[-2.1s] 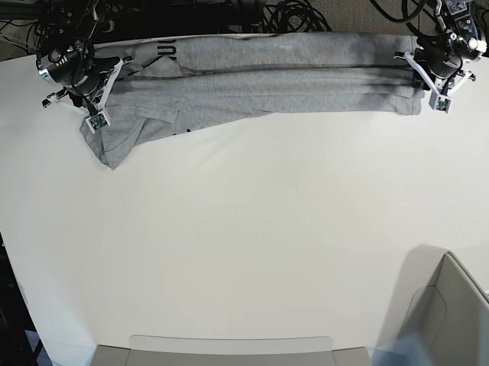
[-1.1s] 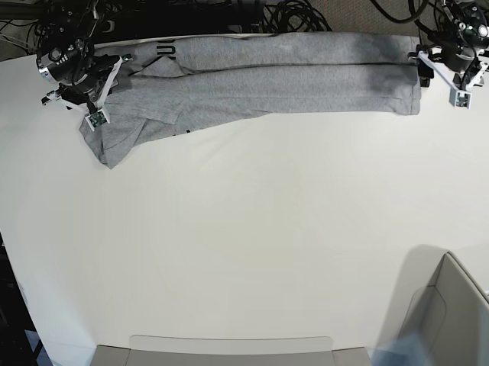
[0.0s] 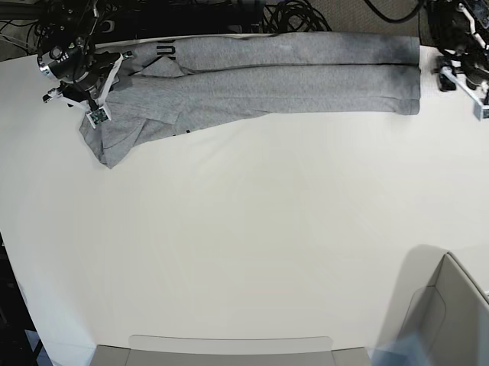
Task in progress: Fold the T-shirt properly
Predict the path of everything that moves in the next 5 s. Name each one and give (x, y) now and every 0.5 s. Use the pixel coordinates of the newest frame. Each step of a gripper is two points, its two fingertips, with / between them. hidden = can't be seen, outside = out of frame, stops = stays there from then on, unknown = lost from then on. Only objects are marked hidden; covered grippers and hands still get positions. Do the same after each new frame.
grey T-shirt: (237, 82) (237, 82) (237, 82) (237, 84) (240, 84) (244, 84) (247, 84) (247, 85) (247, 85) (249, 87) (263, 92)
robot's left gripper: (462, 83)/(438, 79) (442, 82)/(416, 76) (440, 66)/(415, 62) (405, 80)/(383, 74) (424, 77)/(403, 74) (440, 85)/(417, 82) (412, 82)/(394, 81) (410, 81)/(393, 79) (411, 70)/(400, 68) (412, 79)/(409, 78) (446, 113)/(442, 112)

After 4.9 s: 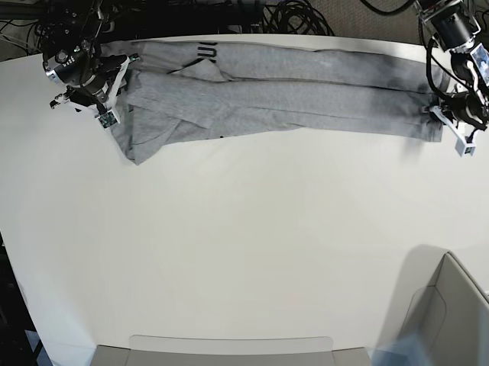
grey T-shirt: (260, 91) (277, 96) (270, 96) (253, 94) (248, 94) stops
robot's left gripper: (436, 106)/(433, 106) (448, 118)/(444, 117) (412, 111)/(408, 109) (357, 106)/(354, 104) (321, 101)/(317, 99) (320, 96)/(317, 93) (295, 93)/(291, 90) (304, 109)/(285, 94) (348, 107)/(335, 101) (345, 97)/(334, 91) (346, 100)/(335, 93)
robot's right gripper: (114, 92)/(99, 99) (120, 92)/(105, 98) (121, 92)/(106, 99) (124, 91)/(109, 98) (124, 92)/(109, 98) (124, 92)/(109, 98) (124, 92)/(110, 98) (125, 91)/(110, 98) (123, 91)/(108, 98) (123, 92)/(108, 99) (95, 98)/(79, 100)

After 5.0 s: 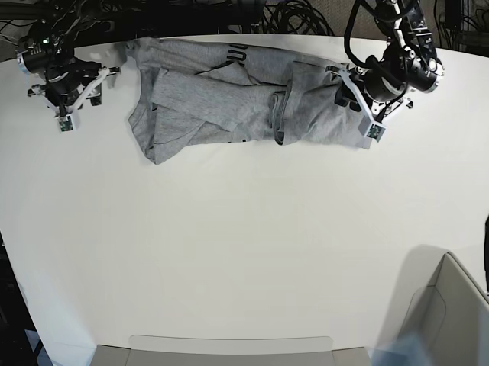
grey T-shirt: (244, 95) (244, 95) (244, 95) (244, 95) (245, 95) (230, 103) (188, 122) (190, 124) (205, 122) (212, 121) (220, 120)
robot's right gripper: (95, 98)/(79, 100) (96, 95)/(76, 96) (140, 92)/(123, 93) (173, 84)/(158, 87) (192, 94)/(183, 95) (173, 105)/(170, 105) (92, 135)/(89, 135) (150, 133)/(146, 132) (184, 136)/(180, 135) (210, 129)/(206, 128) (230, 133)/(220, 129)

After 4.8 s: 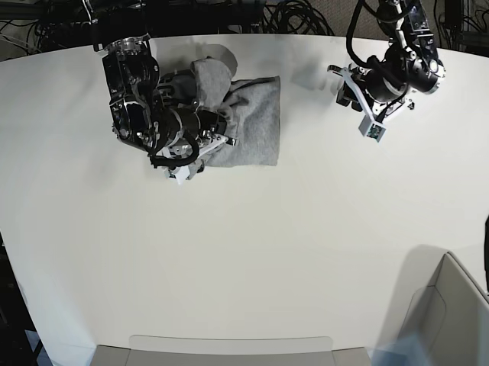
grey T-shirt: (218, 120) (223, 119) (224, 122) (225, 125) (226, 127) (227, 127) (227, 127) (226, 129) (225, 136) (258, 136) (260, 136)
robot's left gripper: (350, 100)/(338, 93) (352, 100)/(340, 93) (352, 96)/(340, 89) (352, 95)/(340, 89) (341, 94)/(329, 86) (314, 114)/(314, 114) (264, 92)/(264, 92) (259, 91)/(259, 90) (274, 125)/(274, 125) (318, 203)/(317, 203) (272, 114)/(271, 114)
robot's right gripper: (219, 130)/(216, 128) (256, 125)/(237, 120) (275, 144)/(255, 144) (290, 156)/(269, 158) (308, 170)/(287, 178) (178, 154)/(178, 154) (150, 144)/(150, 144) (174, 147)/(174, 147) (179, 134)/(179, 134) (214, 132)/(214, 132) (186, 129)/(185, 130)

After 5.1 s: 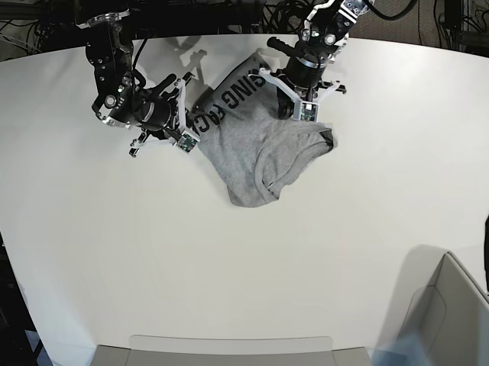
grey T-shirt: (260, 136) (274, 159) (279, 171) (278, 172) (320, 172) (350, 174) stops
robot's left gripper: (271, 108)/(271, 108) (296, 148)/(296, 148) (336, 174)/(336, 174) (273, 155)/(273, 155) (319, 166)/(319, 166) (373, 177)/(372, 177) (385, 195)/(385, 195) (399, 129)/(399, 129) (396, 63)/(396, 63) (395, 4)/(395, 4) outside
robot's right gripper: (185, 126)/(185, 126) (237, 111)/(237, 111) (249, 138)/(249, 139) (156, 145)/(156, 145) (142, 123)/(141, 123) (143, 132)/(142, 132) (142, 160)/(142, 160) (156, 114)/(156, 114) (155, 45)/(154, 45) (157, 0)/(156, 0) outside

